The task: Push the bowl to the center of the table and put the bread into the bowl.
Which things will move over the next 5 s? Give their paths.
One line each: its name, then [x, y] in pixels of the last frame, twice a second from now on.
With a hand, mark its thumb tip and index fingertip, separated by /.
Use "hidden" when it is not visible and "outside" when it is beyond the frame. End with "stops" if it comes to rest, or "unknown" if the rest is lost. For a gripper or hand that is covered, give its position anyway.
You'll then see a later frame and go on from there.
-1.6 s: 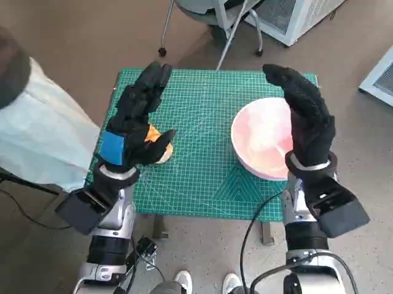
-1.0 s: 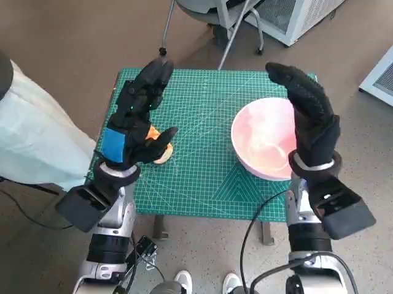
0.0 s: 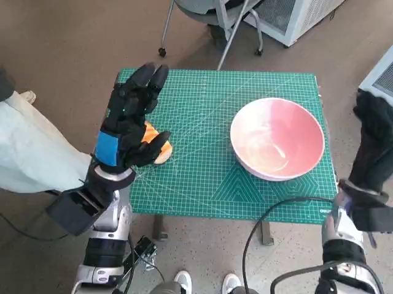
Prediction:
pink bowl: [278, 139] [273, 138] [265, 137] [250, 136] [237, 136] [230, 136] stops
hand on the left: [169, 133]/[166, 66] [167, 134]/[163, 67] [162, 136]/[158, 70] [153, 140]/[147, 73] [146, 142]/[137, 77] [139, 142]/[128, 80] [134, 131]/[124, 75] [146, 130]/[155, 79] [152, 136]/[172, 97] [145, 142]/[169, 117] [141, 148]/[165, 128]
hand on the right: [392, 123]/[362, 92] [371, 123]/[343, 104] [352, 117]/[326, 106] [339, 105]/[312, 96] [331, 97]/[303, 89] [327, 93]/[299, 85] [360, 73]/[324, 52] [353, 93]/[287, 50] [351, 116]/[279, 65] [353, 121]/[279, 69] [350, 121]/[276, 70]

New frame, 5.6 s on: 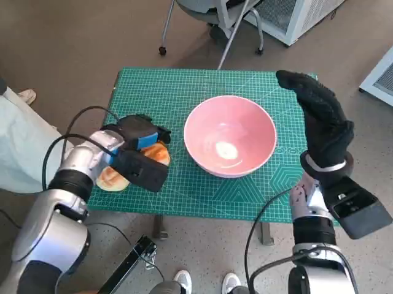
oblong bread roll: [153, 149] [154, 125] [165, 81] [197, 101] [216, 127] [235, 140] [229, 139] [230, 140] [232, 141] [227, 141] [228, 142]
hand on the left: [141, 153]/[170, 137] [141, 131]/[170, 111] [152, 92]/[181, 60] [182, 109]/[215, 82] [192, 119]/[226, 92] [186, 117]/[222, 75] [146, 128]/[179, 78] [112, 157]/[144, 110] [110, 177]/[139, 134] [113, 184]/[142, 148] [113, 186]/[140, 160]
hand on the right: [351, 123]/[278, 73] [349, 123]/[276, 73] [348, 123]/[274, 74] [351, 123]/[278, 73] [353, 123]/[280, 72] [355, 123]/[281, 71] [354, 122]/[279, 71] [348, 121]/[273, 72] [345, 119]/[269, 74] [346, 119]/[269, 74] [351, 120]/[273, 74]

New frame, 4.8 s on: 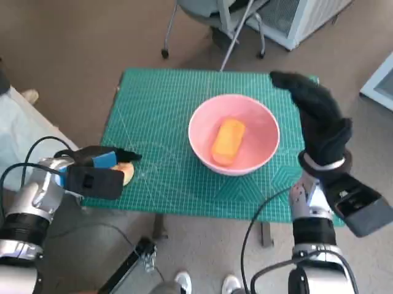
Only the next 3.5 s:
round bread bun: [114, 175] [116, 173] [119, 122] [150, 115] [189, 120] [212, 127] [211, 136] [210, 144]
hand on the left: [112, 186]/[142, 157] [113, 186]/[138, 165] [118, 139]/[143, 112] [148, 130]/[176, 102] [184, 131]/[217, 102] [206, 126]/[235, 88] [207, 112]/[219, 53] [208, 101]/[206, 24]
hand on the right: [349, 120]/[271, 73] [352, 121]/[274, 74] [348, 120]/[271, 74] [347, 120]/[270, 73] [347, 120]/[269, 73] [352, 117]/[274, 68] [364, 110]/[287, 57] [374, 104]/[298, 49]

